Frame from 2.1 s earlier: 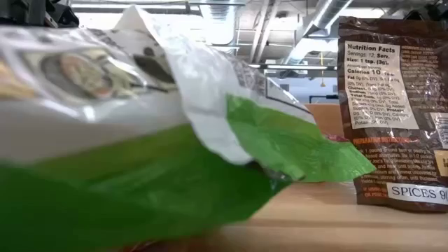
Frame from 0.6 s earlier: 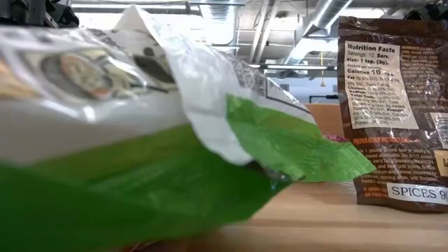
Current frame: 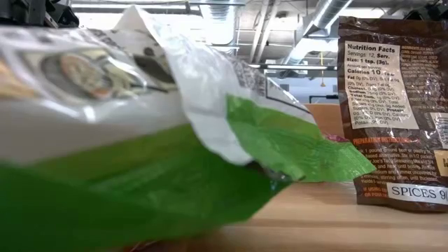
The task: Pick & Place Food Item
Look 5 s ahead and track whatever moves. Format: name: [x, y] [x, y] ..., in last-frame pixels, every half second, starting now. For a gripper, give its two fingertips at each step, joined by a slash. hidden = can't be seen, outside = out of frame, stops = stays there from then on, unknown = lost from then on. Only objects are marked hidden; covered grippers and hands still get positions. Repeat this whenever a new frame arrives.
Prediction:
robot's right gripper: [359, 59]/[359, 59] [359, 59]/[359, 59] [359, 59]/[359, 59] [359, 59]/[359, 59] [359, 59]/[359, 59] [357, 60]/[357, 60] [352, 34]/[352, 34] [341, 65]/[341, 65] [334, 80]/[334, 80] [334, 77]/[334, 78] [334, 76]/[334, 76]

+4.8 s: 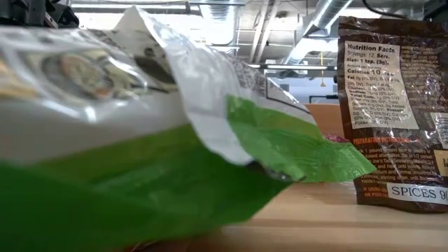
robot's right gripper: [334, 80]/[334, 80] [333, 42]/[333, 42] [349, 35]/[349, 35] [378, 62]/[378, 62] [386, 84]/[386, 84] [370, 98]/[370, 98] [373, 118]/[373, 118] [369, 135]/[369, 135] [370, 149]/[371, 149] [371, 155]/[377, 154] [370, 161]/[375, 160]

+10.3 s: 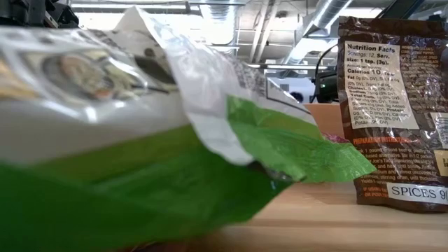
robot's right gripper: [371, 166]/[375, 166] [370, 166]/[376, 166] [369, 169]/[375, 169] [370, 168]/[375, 168] [373, 168]/[373, 168] [377, 166]/[377, 166] [375, 147]/[375, 147] [360, 129]/[360, 129] [334, 113]/[334, 113] [314, 103]/[314, 103] [307, 122]/[307, 122]

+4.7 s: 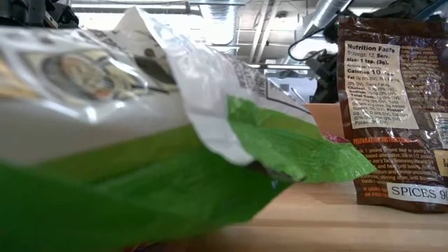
robot's right gripper: [309, 110]/[309, 110] [305, 128]/[306, 128] [308, 139]/[308, 139] [307, 138]/[307, 139] [311, 142]/[311, 142] [310, 142]/[312, 142] [309, 141]/[312, 141] [307, 130]/[309, 131] [308, 124]/[311, 124] [316, 118]/[319, 119] [334, 90]/[336, 92]

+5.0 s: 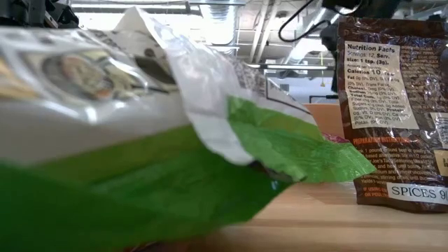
robot's right gripper: [334, 90]/[336, 92] [364, 89]/[367, 90] [379, 93]/[383, 94] [385, 110]/[388, 110] [384, 130]/[387, 131] [383, 149]/[386, 149] [371, 150]/[375, 150] [370, 151]/[375, 151] [371, 165]/[377, 165] [367, 164]/[373, 164] [368, 170]/[374, 170]

